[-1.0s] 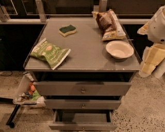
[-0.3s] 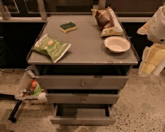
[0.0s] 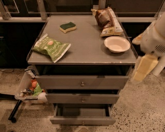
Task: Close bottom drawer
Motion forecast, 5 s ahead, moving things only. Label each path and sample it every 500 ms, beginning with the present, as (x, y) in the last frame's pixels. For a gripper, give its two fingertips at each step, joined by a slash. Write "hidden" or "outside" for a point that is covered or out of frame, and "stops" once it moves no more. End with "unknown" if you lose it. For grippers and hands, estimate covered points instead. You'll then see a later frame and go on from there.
robot gripper with yellow fingers: (133, 42)/(135, 81) (132, 46)/(132, 85) (127, 63)/(120, 98) (111, 84)/(104, 109) (103, 96)/(98, 107) (102, 101)/(101, 104) (105, 106)/(105, 108) (111, 103)/(110, 105) (110, 104)/(110, 106) (109, 109)/(108, 111) (108, 116)/(107, 118)

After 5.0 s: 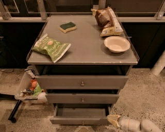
grey wooden drawer with knob: (83, 114) (83, 114) (83, 113) (83, 111) (83, 107) (83, 105) (83, 104) (83, 104) stops
robot gripper with yellow fingers: (108, 116)/(107, 118) (106, 123)/(105, 125) (104, 122)/(103, 124) (103, 118)/(103, 119) (104, 112)/(104, 114) (104, 112)/(103, 113) (104, 110)/(103, 112) (103, 109)/(102, 111) (102, 109)/(101, 110) (105, 113)/(104, 115) (105, 116)/(104, 118)

